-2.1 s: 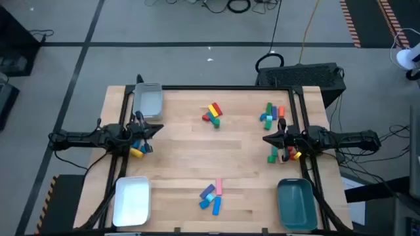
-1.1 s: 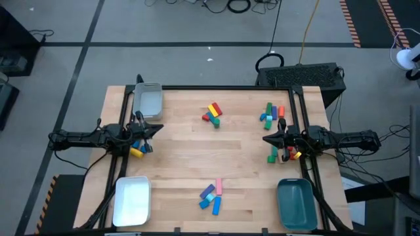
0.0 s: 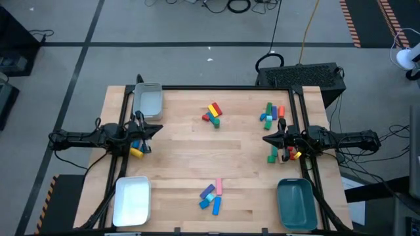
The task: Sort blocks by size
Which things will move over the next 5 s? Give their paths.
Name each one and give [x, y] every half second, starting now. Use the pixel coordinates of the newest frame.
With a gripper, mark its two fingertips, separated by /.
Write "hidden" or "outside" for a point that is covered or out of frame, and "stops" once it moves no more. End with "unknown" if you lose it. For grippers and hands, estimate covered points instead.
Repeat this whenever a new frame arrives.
robot's left gripper: [163, 127]/[163, 127] [164, 121]/[165, 124] [168, 120]/[171, 127] [166, 135]/[167, 142] [156, 137]/[157, 144] [149, 143]/[148, 150] [149, 142]/[148, 152] [147, 143]/[145, 154] [148, 143]/[146, 154] [145, 145]/[143, 154] [147, 143]/[147, 148]
robot's right gripper: [263, 139]/[263, 139] [263, 146]/[263, 146] [261, 147]/[261, 147] [267, 136]/[267, 136] [266, 142]/[266, 142] [261, 143]/[261, 142] [255, 145]/[257, 136] [249, 142]/[251, 133] [246, 143]/[248, 134] stops

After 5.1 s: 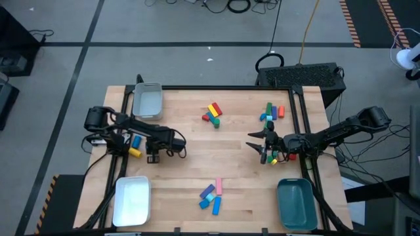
robot's left gripper: [149, 142]/[149, 147] [157, 118]/[160, 123] [152, 94]/[156, 97] [147, 94]/[153, 97] [160, 94]/[166, 98] [195, 96]/[199, 103] [207, 111]/[209, 119] [206, 118]/[208, 125] [207, 127]/[209, 135] stops
robot's right gripper: [245, 142]/[247, 135] [245, 142]/[247, 135] [245, 142]/[247, 135] [246, 143]/[247, 136] [245, 141]/[247, 134] [245, 126]/[249, 121] [252, 119]/[256, 114] [258, 115]/[262, 110] [265, 115]/[263, 108] [264, 118]/[262, 110] [259, 119]/[258, 111]

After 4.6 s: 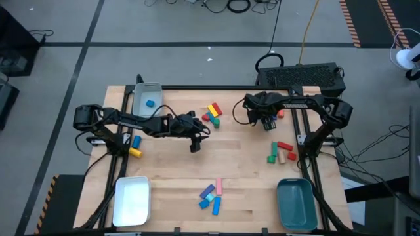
blue half-round block: hidden hidden [248, 112] hidden hidden hidden [220, 123] [218, 123] [215, 123] [214, 122] [204, 116]
robot's left gripper: [207, 128]/[208, 137] [207, 127]/[208, 135] [206, 127]/[208, 135] [206, 127]/[208, 135] [205, 127]/[207, 135] [204, 123]/[207, 130] [209, 123]/[212, 130] [213, 120]/[216, 127] [214, 120]/[217, 126] [215, 123]/[216, 125] [213, 117]/[214, 120]
robot's right gripper: [265, 119]/[263, 112] [254, 120]/[254, 112] [249, 119]/[255, 111] [245, 118]/[253, 112] [245, 118]/[250, 114] [238, 118]/[240, 114] [222, 123]/[224, 119] [219, 126]/[220, 121] [215, 126]/[216, 122] [215, 126]/[216, 121] [215, 127]/[217, 118]

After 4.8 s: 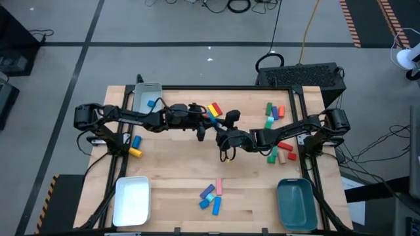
blue half-round block: [213, 121] [190, 108] [172, 98] hidden hidden [157, 110] [157, 110] [157, 110] hidden hidden hidden
small red block: [206, 118] [206, 118] [206, 118] [206, 118] [206, 118] [206, 118] [205, 118] [203, 119] [199, 121] [195, 126] [192, 129]
robot's left gripper: [214, 120]/[215, 123] [199, 105]/[201, 108] [166, 96]/[168, 98] [150, 96]/[153, 97] [147, 96]/[153, 98] [153, 88]/[160, 91] [159, 90]/[165, 94] [171, 99]/[176, 105] [184, 112]/[187, 119] [190, 125]/[189, 133] [191, 125]/[190, 133]
robot's right gripper: [214, 126]/[215, 120] [219, 123]/[224, 112] [211, 124]/[215, 114] [203, 119]/[207, 110] [203, 119]/[207, 110] [201, 119]/[204, 110] [205, 120]/[207, 114] [205, 119]/[205, 118] [199, 119]/[199, 117] [195, 127]/[195, 125] [192, 129]/[192, 127]

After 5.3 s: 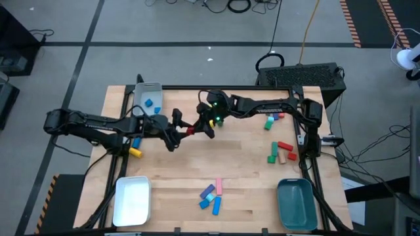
small red block: [190, 131] [190, 130] [190, 128] [189, 127] hidden hidden [176, 145] [176, 145] [176, 145] [176, 145] hidden
robot's left gripper: [193, 127]/[191, 134] [194, 126]/[192, 133] [192, 125]/[191, 130] [191, 126]/[191, 128] [191, 126]/[191, 128] [187, 125]/[188, 127] [176, 124]/[176, 125] [172, 122]/[172, 123] [172, 121]/[173, 123] [171, 121]/[172, 122] [168, 122]/[169, 123]
robot's right gripper: [191, 130]/[191, 128] [191, 128]/[191, 127] [191, 129]/[191, 126] [190, 128]/[190, 126] [193, 128]/[193, 128] [204, 133]/[204, 132] [189, 152]/[188, 143] [182, 153]/[183, 142] [180, 152]/[181, 141] [177, 151]/[179, 141] [179, 145]/[180, 141]

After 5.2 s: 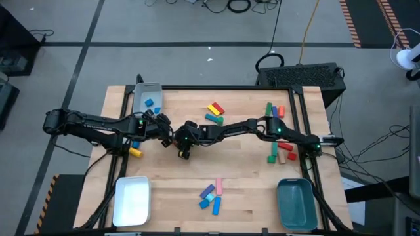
small red block: hidden hidden hidden [198, 130] [198, 129] [198, 127] [198, 127] hidden hidden hidden [151, 111]
robot's left gripper: [167, 124]/[168, 126] [171, 130]/[172, 133] [182, 123]/[186, 130] [195, 124]/[198, 130] [203, 130]/[205, 136] [204, 130]/[205, 132] [200, 122]/[201, 124] [176, 107]/[179, 108] [150, 100]/[154, 101] [145, 97]/[152, 99] [169, 93]/[174, 97]
robot's right gripper: [179, 144]/[180, 141] [188, 141]/[188, 137] [197, 130]/[198, 125] [201, 131]/[201, 126] [200, 134]/[200, 129] [200, 132]/[201, 127] [208, 125]/[211, 116] [211, 128]/[214, 119] [209, 129]/[213, 120] [213, 128]/[215, 119] [247, 122]/[251, 114]

